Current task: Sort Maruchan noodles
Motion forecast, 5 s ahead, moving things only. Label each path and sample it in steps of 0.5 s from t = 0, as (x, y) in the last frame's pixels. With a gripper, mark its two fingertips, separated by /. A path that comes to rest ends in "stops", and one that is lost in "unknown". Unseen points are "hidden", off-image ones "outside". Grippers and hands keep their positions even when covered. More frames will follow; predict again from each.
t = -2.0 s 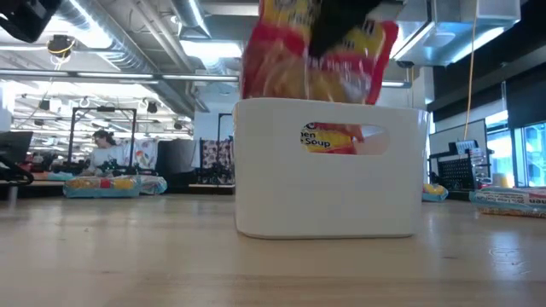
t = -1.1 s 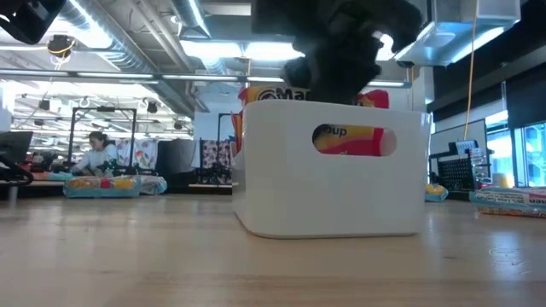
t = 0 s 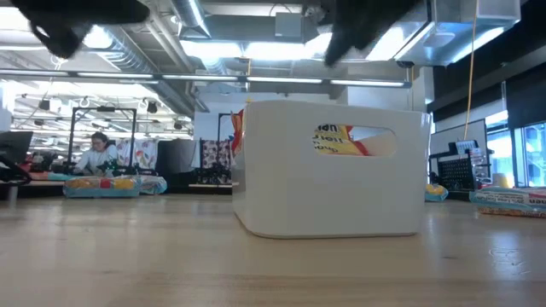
white plastic bin: (330, 170) (330, 170) (330, 170) (330, 170) (331, 170) (335, 169) (345, 168) (351, 167) (357, 167) stops
red ramen packet: hidden hidden hidden hidden hidden (317, 169) (334, 128) (364, 86) (379, 98) (373, 114) (375, 113)
robot's left gripper: (150, 12)/outside (273, 48)/(276, 30) (284, 88)/(290, 79) (278, 107)/(285, 98) (279, 143)/(287, 138) (282, 146)/(283, 145) (312, 93)/(312, 93) (354, 8)/(354, 8) (373, 33)/(373, 33) (328, 6)/outside (259, 58)/(258, 47)
robot's right gripper: (357, 52)/(332, 64) (401, 92)/(375, 97) (436, 107)/(403, 119) (434, 99)/(400, 114) (431, 111)/(398, 123) (426, 120)/(393, 130) (422, 80)/(389, 97) (426, 62)/(392, 82) (455, 46)/(404, 73) (427, 50)/(391, 72) (351, 111)/(353, 112)

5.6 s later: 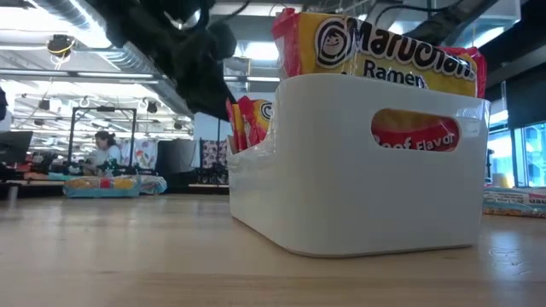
robot's right gripper: (335, 138)/(339, 140) (315, 151)/(315, 151) (303, 173)/(303, 173) (302, 178)/(302, 178) (336, 180)/(336, 180) (381, 171)/(381, 171) (372, 156)/(376, 162) (366, 176)/(377, 187) (366, 185)/(369, 193) (372, 173)/(373, 178) (378, 163)/(379, 167)

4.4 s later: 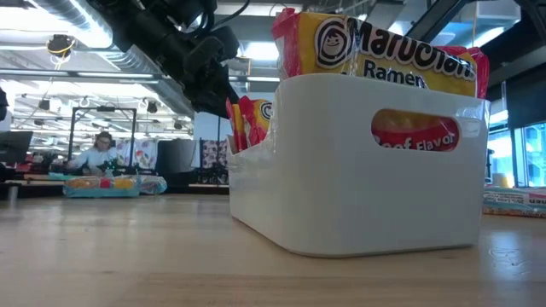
robot's left gripper: (247, 121)/(249, 118) (249, 118)/(252, 115) (251, 116)/(253, 113) (252, 115)/(254, 112) (252, 116)/(254, 113) (252, 115)/(255, 112) (257, 109)/(259, 105) (262, 101)/(264, 98) stops
robot's right gripper: (372, 181)/(373, 186) (376, 157)/(376, 160) (375, 177)/(382, 187) (368, 184)/(373, 197) (369, 183)/(370, 189) (375, 168)/(375, 170) (376, 166)/(376, 166) (378, 138)/(378, 138) (377, 148)/(377, 154) (374, 175)/(374, 184) (373, 184)/(371, 196)

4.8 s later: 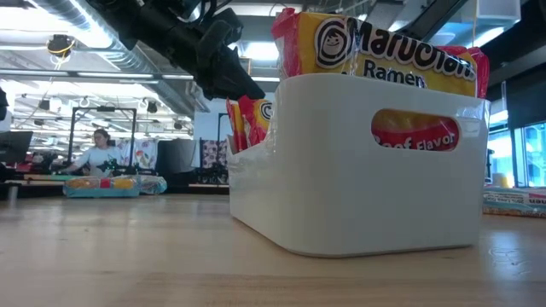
robot's left gripper: (262, 101)/(264, 97) (262, 101)/(264, 98) (262, 101)/(264, 98) (262, 100)/(265, 97) (263, 100)/(265, 96) (264, 98)/(266, 94) (267, 92)/(270, 88) (267, 93)/(269, 89) (265, 95)/(268, 91) (293, 83)/(296, 79) (358, 119)/(364, 116)
robot's right gripper: (373, 185)/(372, 195) (374, 182)/(371, 195) (374, 184)/(372, 190) (380, 175)/(378, 179) (377, 174)/(377, 174) (377, 149)/(377, 149) (371, 138)/(371, 138) (381, 175)/(381, 175) (332, 171)/(332, 171) (365, 125)/(365, 125) (381, 86)/(382, 86)

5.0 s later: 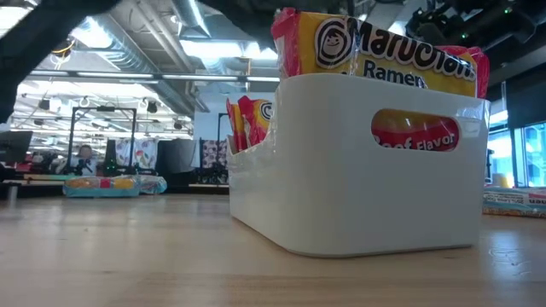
robot's left gripper: (358, 119)/(364, 116) (370, 178)/(376, 175) (347, 181)/(354, 181) (384, 169)/(389, 167) (339, 179)/(345, 181) (343, 146)/(349, 144) (336, 132)/(341, 131) (279, 93)/(283, 91) (237, 100)/(240, 97) stops
robot's right gripper: (381, 86)/(382, 86) (383, 98)/(383, 98) (384, 99)/(384, 99) (384, 100)/(384, 100) (384, 100)/(384, 100) (384, 100)/(384, 100) (377, 106)/(377, 106) (350, 172)/(350, 172) (314, 169)/(314, 169) (314, 165)/(314, 165) (290, 171)/(290, 171)

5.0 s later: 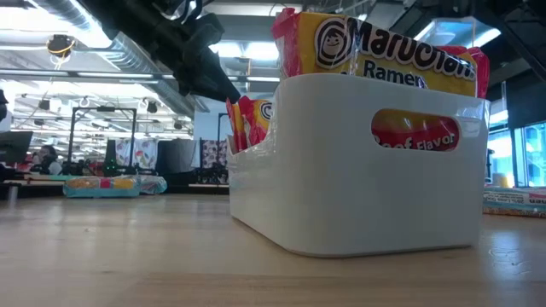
red ramen packet: hidden hidden hidden hidden (218, 188) (218, 188) (196, 188) (174, 189) (167, 190) (164, 190) (162, 190)
blue ramen packet: (102, 187) (102, 187) (102, 187) (102, 187) (102, 187) (102, 187) (102, 187) (94, 187) (89, 187) stops
robot's left gripper: (237, 101)/(240, 98) (247, 117)/(251, 116) (281, 157)/(283, 153) (270, 183)/(274, 180) (208, 175)/(212, 176) (208, 162)/(211, 164) (207, 183)/(211, 184) (184, 182)/(187, 184) (165, 175)/(169, 176) (160, 131)/(163, 132) (156, 180)/(160, 183)
robot's right gripper: (290, 171)/(290, 171) (302, 139)/(302, 139) (311, 160)/(311, 160) (312, 162)/(312, 162) (312, 162)/(312, 162) (310, 160)/(310, 160) (310, 160)/(310, 161) (310, 160)/(310, 160) (310, 160)/(310, 161) (315, 153)/(315, 153) (331, 152)/(331, 152)

